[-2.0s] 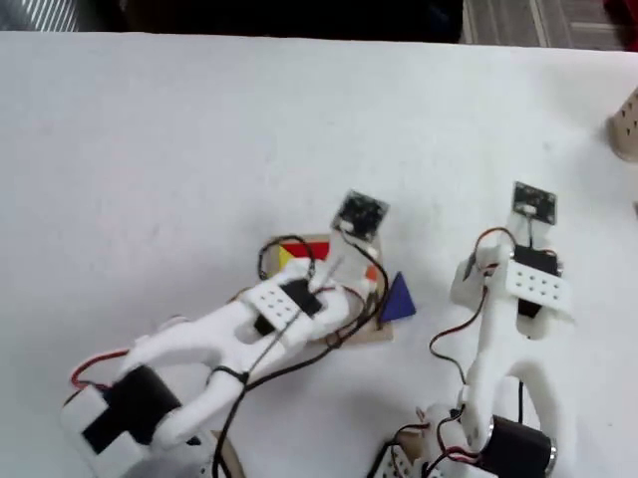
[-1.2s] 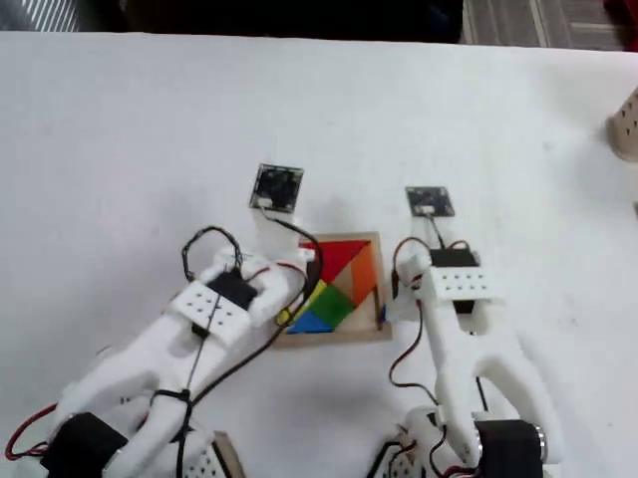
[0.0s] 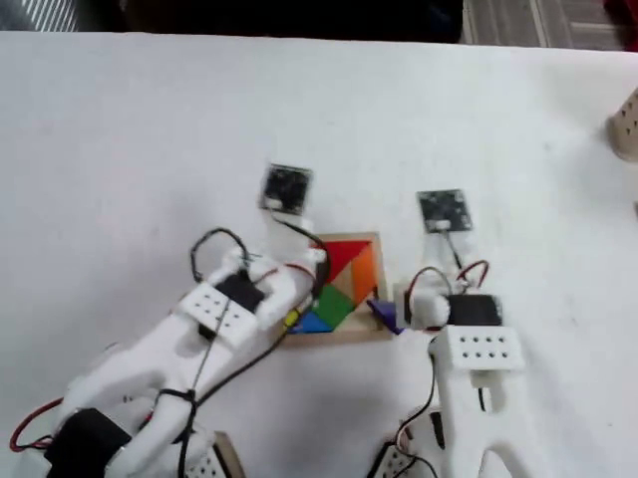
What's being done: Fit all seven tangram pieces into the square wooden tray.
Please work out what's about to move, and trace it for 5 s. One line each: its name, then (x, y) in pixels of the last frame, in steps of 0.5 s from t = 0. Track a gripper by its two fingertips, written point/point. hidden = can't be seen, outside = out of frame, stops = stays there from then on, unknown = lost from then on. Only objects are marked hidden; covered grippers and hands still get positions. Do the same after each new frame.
purple triangle tangram piece: (389, 315) hidden hidden hidden (401, 330) (401, 330) (401, 330) (389, 327) (374, 323) (360, 319) hidden
square wooden tray with tangram pieces: (327, 289) (327, 289) (327, 289) (327, 289) (327, 289) (327, 289) (327, 289) (326, 286) (324, 282) (322, 278) (314, 275)
left gripper: (293, 276)/(281, 271) (370, 310)/(360, 301) (396, 320)/(386, 311) (387, 315)/(378, 306) (379, 310)/(369, 301) (337, 293)/(326, 285) (287, 273)/(275, 267) (277, 268)/(265, 263) (277, 268)/(265, 263) (277, 267)/(265, 262) (265, 262)/(253, 257)
right gripper: (396, 312)/(429, 310) (431, 307)/(464, 311) (445, 306)/(478, 312) (443, 307)/(476, 313) (441, 308)/(475, 314) (430, 320)/(460, 314) (417, 334)/(442, 315) (397, 336)/(422, 314) (376, 335)/(401, 313) (354, 334)/(380, 312) (327, 324)/(357, 303)

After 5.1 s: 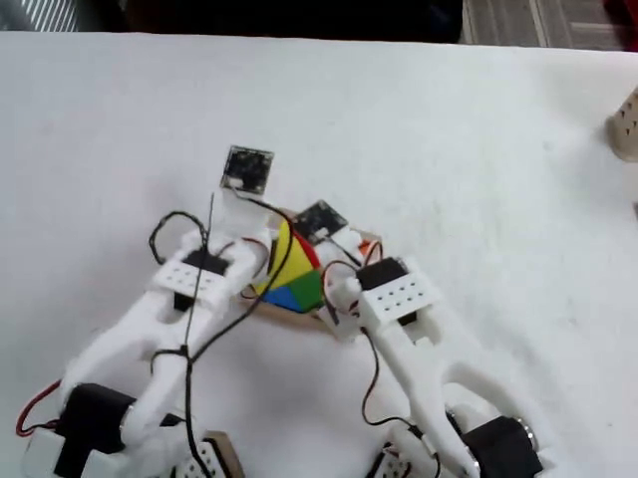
left gripper: (262, 261)/(250, 256) (262, 261)/(250, 256) (317, 294)/(307, 287) (363, 319)/(354, 310) (357, 310)/(348, 301) (351, 304)/(341, 295) (327, 290)/(316, 283) (230, 276)/(217, 272) (178, 306)/(164, 305) (171, 319)/(158, 319) (174, 327)/(161, 326)
right gripper: (322, 322)/(353, 301) (327, 303)/(356, 285) (413, 293)/(445, 292) (444, 301)/(477, 307) (444, 301)/(477, 307) (444, 301)/(477, 307) (439, 302)/(472, 306) (413, 311)/(446, 310) (389, 341)/(417, 332) (388, 353)/(412, 345) (388, 353)/(412, 345)

